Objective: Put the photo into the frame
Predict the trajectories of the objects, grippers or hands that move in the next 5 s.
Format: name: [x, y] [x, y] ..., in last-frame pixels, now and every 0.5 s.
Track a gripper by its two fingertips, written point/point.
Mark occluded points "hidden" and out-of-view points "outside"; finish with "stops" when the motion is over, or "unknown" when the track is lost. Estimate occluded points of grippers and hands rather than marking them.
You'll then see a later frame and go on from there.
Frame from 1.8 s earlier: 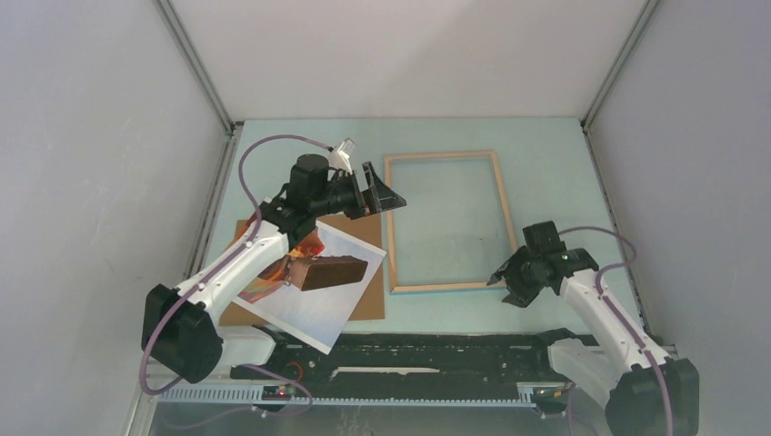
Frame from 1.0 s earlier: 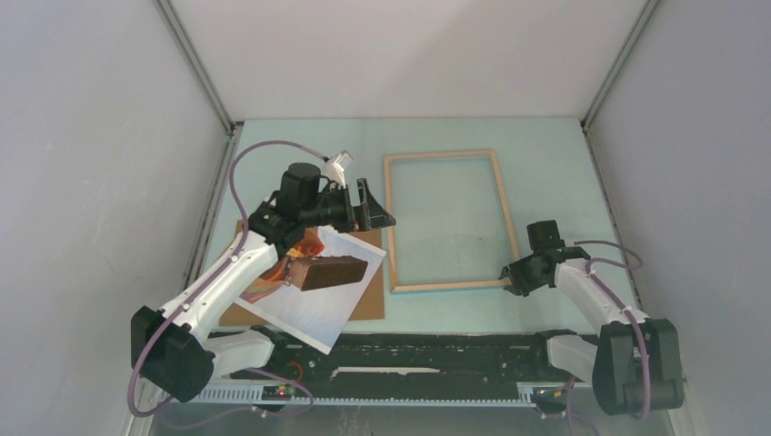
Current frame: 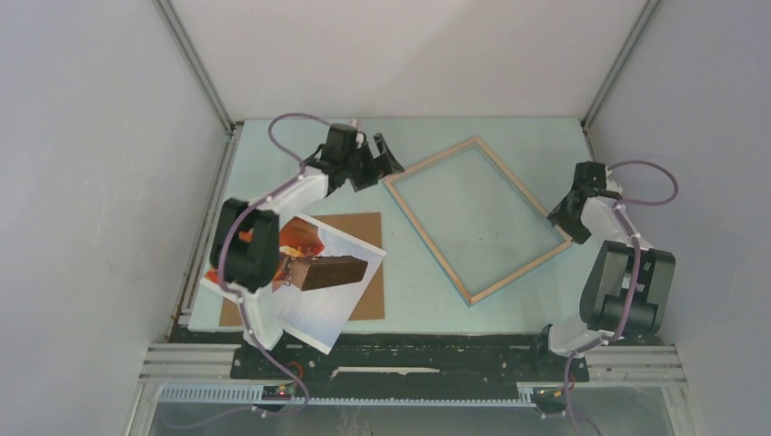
wooden picture frame: [476, 214] [476, 214] [481, 222] [493, 237] [486, 243] stops
robot's left gripper: [378, 183]/[402, 170] [397, 162]/[420, 153] [405, 183]/[423, 171] [407, 232]/[427, 221] [402, 232]/[423, 226] [396, 239]/[411, 236] [396, 238]/[408, 236] [398, 237]/[407, 235] [400, 241]/[409, 239] [396, 241]/[414, 237] [387, 220]/[415, 218]
robot's right gripper: [558, 227]/[573, 239] [551, 238]/[571, 261] [540, 239]/[556, 262] [558, 217]/[576, 238] [549, 207]/[566, 224] [548, 208]/[565, 225] [548, 208]/[565, 225] [548, 208]/[564, 225] [547, 208]/[564, 225] [545, 206]/[563, 225] [553, 205]/[580, 224]

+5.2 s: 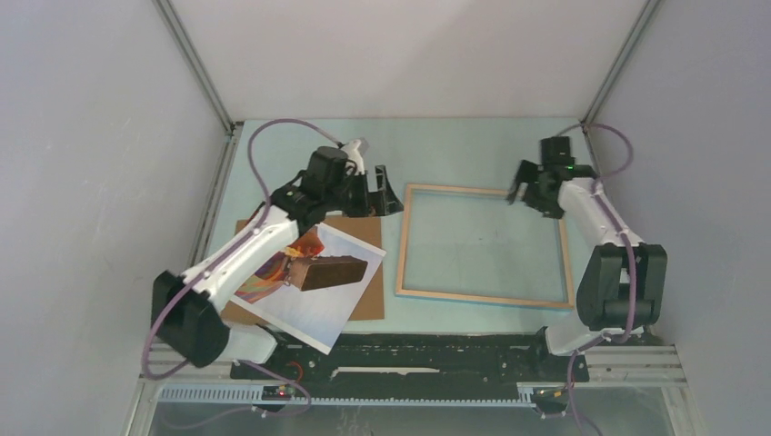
wooden picture frame: [485, 243] [485, 243] [485, 243] [497, 246] [512, 240] [499, 236] [493, 234] stops
robot's left gripper: [373, 208]/[402, 207] [313, 204]/[345, 200] [295, 219]/[328, 210] [296, 219]/[329, 209] [301, 219]/[333, 208] [322, 255]/[351, 243] [326, 275]/[353, 260] [330, 277]/[354, 261] [333, 278]/[357, 262] [337, 276]/[360, 261] [342, 274]/[364, 259]
robot's right gripper: [512, 203]/[541, 214] [422, 293]/[443, 274] [428, 304]/[440, 289] [429, 292]/[435, 285] [433, 248]/[438, 246] [421, 211]/[425, 210] [393, 220]/[413, 220] [382, 244]/[396, 248] [380, 247]/[385, 249] [380, 253]/[382, 254] [369, 246]/[373, 248]

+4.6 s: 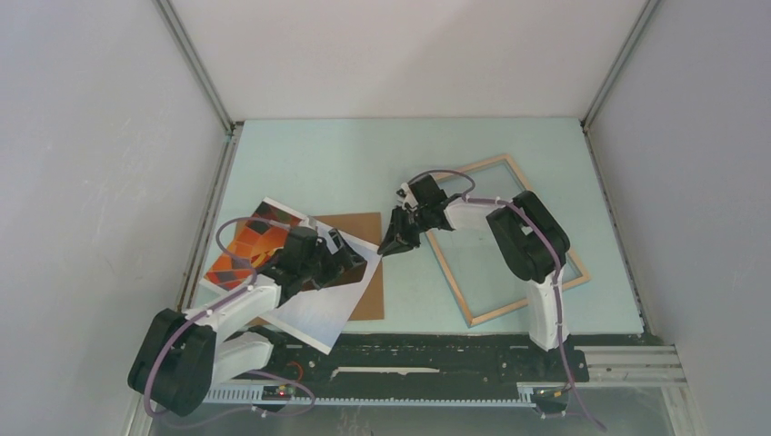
hot-air balloon photo: [295, 271] [295, 270] [294, 270] [293, 269] [292, 267] [328, 247] [464, 194] [501, 210] [491, 223] stops
robot's left gripper: [339, 275]/[362, 260] [342, 274]/[364, 259] [340, 275]/[363, 261] [338, 277]/[361, 263] [333, 280]/[358, 267] [317, 218]/[346, 210] [321, 223]/[349, 216] [325, 229]/[351, 223] stops
robot's right gripper: [379, 252]/[381, 254] [365, 242]/[371, 245] [352, 236]/[357, 239] [337, 235]/[341, 237] [336, 242]/[337, 242] [357, 213]/[357, 213] [499, 186]/[499, 186] [496, 213]/[496, 213] [462, 241]/[462, 241] [476, 241]/[476, 241] [485, 240]/[485, 240]

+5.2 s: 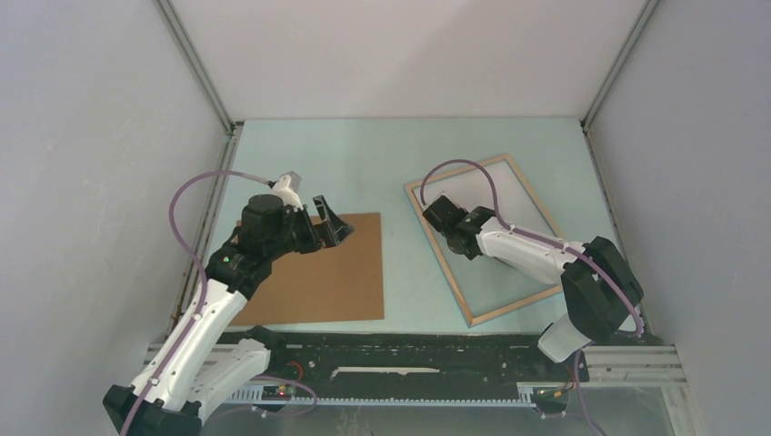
wooden picture frame: [493, 234] [493, 234] [493, 234] [493, 234] [493, 234] [489, 228] [485, 223] [482, 213] stops
hot-air balloon photo: [492, 225] [492, 229] [493, 234] [493, 234] [493, 234] [489, 228] [485, 222] [482, 213] stops
robot's left gripper: [323, 234]/[351, 227] [324, 237]/[352, 230] [332, 243]/[358, 235] [328, 256]/[355, 246] [315, 280]/[342, 262] [308, 279]/[335, 261] [305, 271]/[335, 257] [311, 269]/[338, 253] [317, 274]/[339, 253] [322, 271]/[342, 250] [332, 268]/[352, 248]
robot's right gripper: [485, 240]/[485, 240] [464, 257]/[492, 237] [461, 249]/[493, 249] [425, 256]/[451, 259] [415, 261]/[440, 256] [447, 272]/[458, 267] [445, 262]/[445, 262] [398, 232]/[419, 227] [375, 250]/[388, 254] [368, 244]/[376, 250] [373, 245]/[376, 250]

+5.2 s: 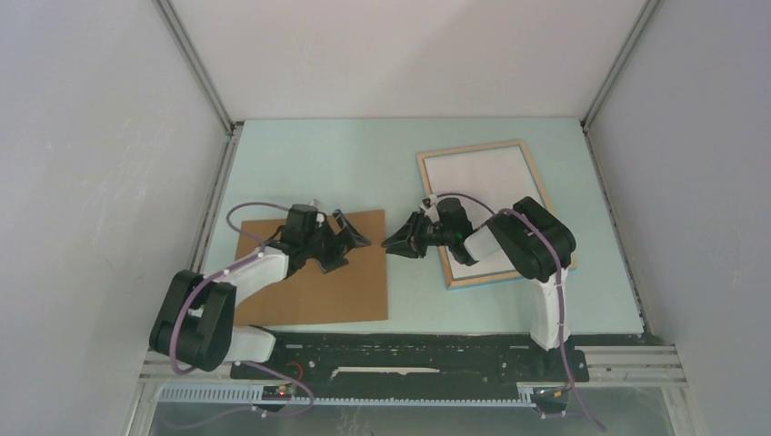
brown backing board: [311, 267] [343, 259] [363, 258] [367, 260] [367, 260] [372, 252] [384, 231] [381, 222] [369, 225] [363, 230] [362, 234]
robot's left gripper: [348, 262]/[368, 244] [380, 252]/[402, 236] [416, 252]/[437, 235] [408, 253]/[432, 239] [370, 248]/[395, 237] [362, 253]/[388, 244] [356, 254]/[380, 240] [354, 236]/[372, 207] [345, 208]/[344, 163] [350, 214]/[346, 172] [353, 223]/[353, 195]
robot's right gripper: [381, 244]/[384, 248] [409, 234]/[412, 239] [447, 229]/[450, 234] [451, 233]/[456, 241] [441, 213]/[446, 219] [439, 212]/[439, 212] [447, 173]/[447, 173] [441, 142]/[441, 142] [427, 160]/[427, 160] [422, 181]/[422, 181] [417, 202]/[417, 202]

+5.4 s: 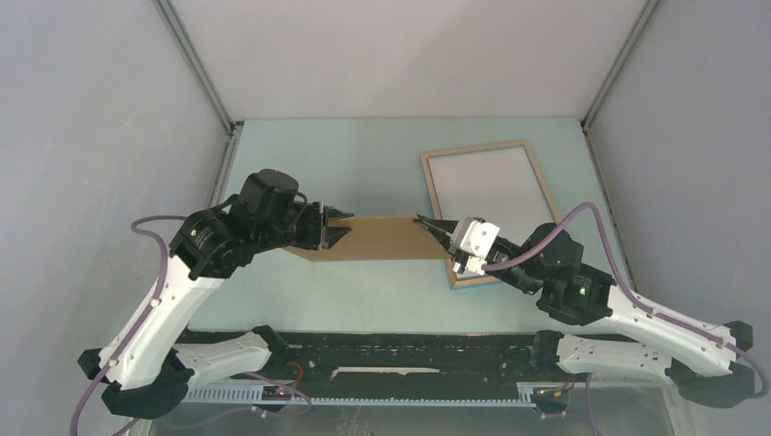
wooden picture frame: [494, 212] [494, 212] [494, 212] [494, 212] [494, 212] [494, 212] [494, 212] [494, 212] [494, 212] [483, 214] [463, 217]
hot-air balloon photo: [495, 211] [495, 211] [495, 211] [495, 211] [495, 211] [495, 211] [495, 211] [495, 211] [495, 211] [485, 213] [464, 217]
brown backing board: [361, 237] [369, 229] [347, 210] [338, 195] [348, 206] [350, 219] [389, 197] [412, 202] [427, 210] [430, 219] [426, 223]
robot's left gripper: [350, 225]/[351, 215] [352, 224]/[353, 221] [345, 223]/[345, 223] [324, 211]/[324, 211] [330, 199]/[330, 199] [331, 198]/[331, 198] [357, 172]/[357, 172] [382, 182]/[382, 182] [390, 184]/[390, 184] [397, 191]/[397, 191] [389, 196]/[389, 196]
robot's right gripper: [415, 217]/[415, 217] [407, 232]/[407, 232] [393, 267]/[409, 232] [405, 245]/[430, 205] [497, 161]/[526, 171] [545, 171]/[568, 191] [544, 202]/[561, 220] [512, 217]/[523, 233] [561, 185]/[575, 206] [539, 199]/[550, 216] [503, 215]/[513, 230]

